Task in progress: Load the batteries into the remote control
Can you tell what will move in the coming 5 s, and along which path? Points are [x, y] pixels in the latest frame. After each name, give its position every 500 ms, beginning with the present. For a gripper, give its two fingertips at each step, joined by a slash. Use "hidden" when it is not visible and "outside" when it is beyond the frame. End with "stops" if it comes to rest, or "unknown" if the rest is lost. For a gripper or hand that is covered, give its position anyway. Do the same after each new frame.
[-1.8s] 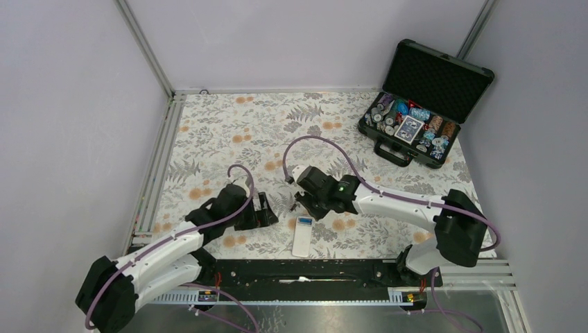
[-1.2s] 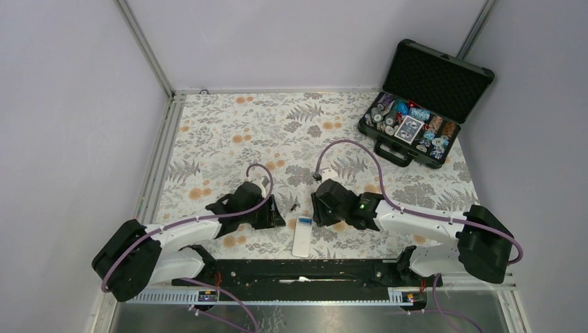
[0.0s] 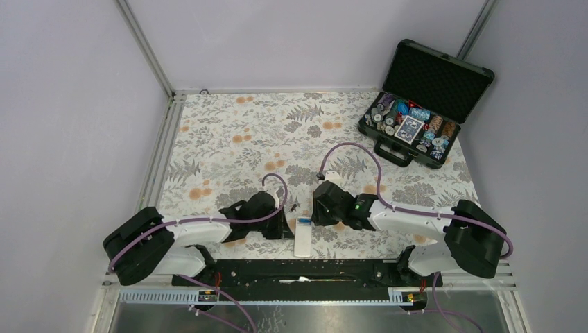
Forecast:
robot's left gripper: [292, 236]/[294, 236] [293, 236]/[295, 236] [289, 228]/[292, 228] [290, 226]/[292, 226] [291, 223]/[293, 223] stops

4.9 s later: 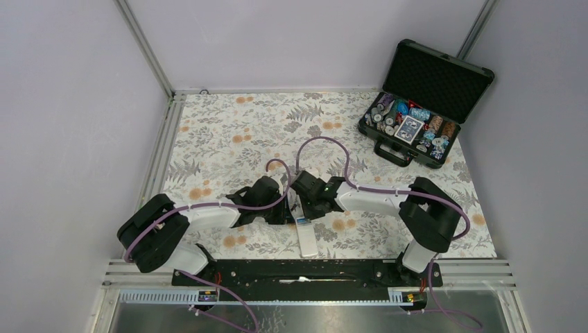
robot's left gripper: [293, 221]/[295, 221] [291, 221]/[294, 221] [287, 220]/[290, 220] [284, 221]/[287, 221] [282, 221]/[286, 221] [282, 221]/[285, 221] [280, 223]/[284, 223] [280, 223]/[285, 223] [272, 219]/[286, 218] [264, 215]/[285, 213] [256, 213]/[279, 210]
robot's right gripper: [308, 217]/[308, 217] [308, 217]/[308, 217] [304, 214]/[304, 214] [303, 210]/[303, 210] [302, 217]/[302, 217] [301, 217]/[301, 217] [307, 213]/[307, 213] [331, 228]/[331, 228] [327, 238]/[327, 238] [315, 248]/[315, 248] [299, 247]/[299, 247]

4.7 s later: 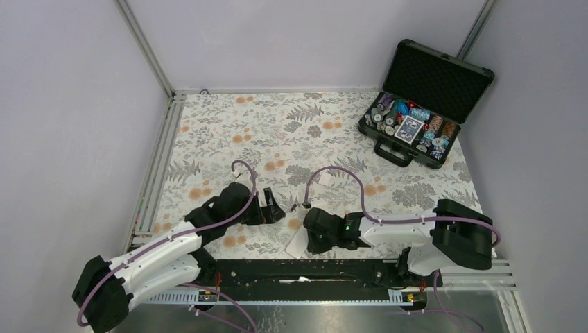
small dark battery: [294, 207] [294, 207] hidden hidden hidden hidden hidden hidden hidden [290, 205] [312, 198]
robot's right gripper: [308, 249]/[308, 249] [294, 246]/[294, 246] [280, 239]/[280, 239] [288, 220]/[288, 220] [292, 211]/[294, 211] [296, 194]/[303, 193] [292, 203]/[301, 201] [291, 204]/[299, 203] [289, 200]/[293, 199] [289, 197]/[290, 197] [312, 189]/[313, 189]

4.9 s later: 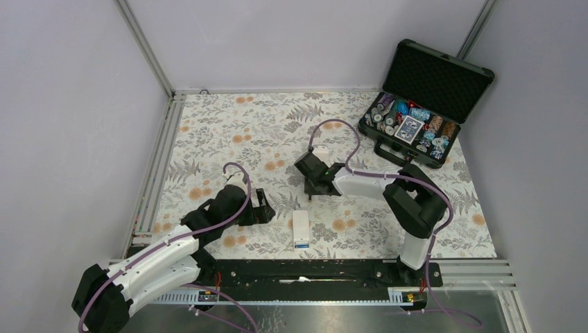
small dark battery: [310, 197] [325, 208] [332, 221] [334, 224] [333, 225] [330, 224] [324, 220] [321, 214] [325, 213] [327, 212] hidden
robot's right gripper: [310, 189]/[311, 189] [325, 199]/[326, 199] [331, 215]/[332, 215] [330, 213]/[337, 213] [342, 228]/[342, 228] [332, 228]/[332, 228] [324, 220]/[324, 220] [320, 212]/[320, 212] [320, 208]/[320, 208] [324, 206]/[329, 205] [327, 213]/[334, 211]

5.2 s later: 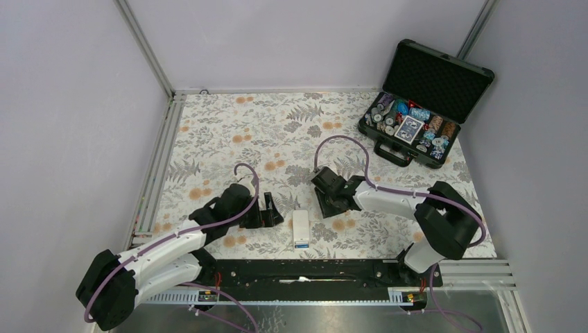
small dark battery: hidden hidden hidden hidden hidden [319, 216] [312, 227] [306, 234] hidden hidden hidden
robot's left gripper: [261, 220]/[282, 219] [262, 223]/[283, 221] [265, 223]/[286, 221] [266, 223]/[287, 220] [267, 224]/[287, 222] [274, 227]/[293, 223] [271, 229]/[289, 225] [258, 228]/[277, 222] [248, 231]/[268, 222] stops
robot's right gripper: [324, 214]/[331, 212] [324, 215]/[329, 213] [327, 217]/[332, 215] [325, 215]/[331, 213] [327, 215]/[327, 215] [321, 218]/[321, 218] [315, 232]/[315, 232] [309, 238]/[309, 238] [305, 242]/[305, 242] stops

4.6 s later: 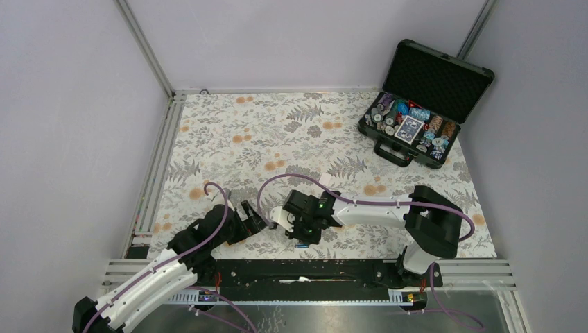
robot's left gripper: [247, 231]/[267, 222] [248, 231]/[267, 222] [252, 230]/[271, 222] [266, 231]/[284, 227] [279, 237]/[295, 235] [288, 241]/[295, 240] [290, 242]/[295, 241] stops
robot's right gripper: [306, 243]/[306, 243] [305, 246]/[306, 241] [303, 235]/[304, 229] [312, 233]/[316, 228] [316, 237]/[317, 236] [310, 239]/[312, 238] [308, 242]/[311, 241] stops

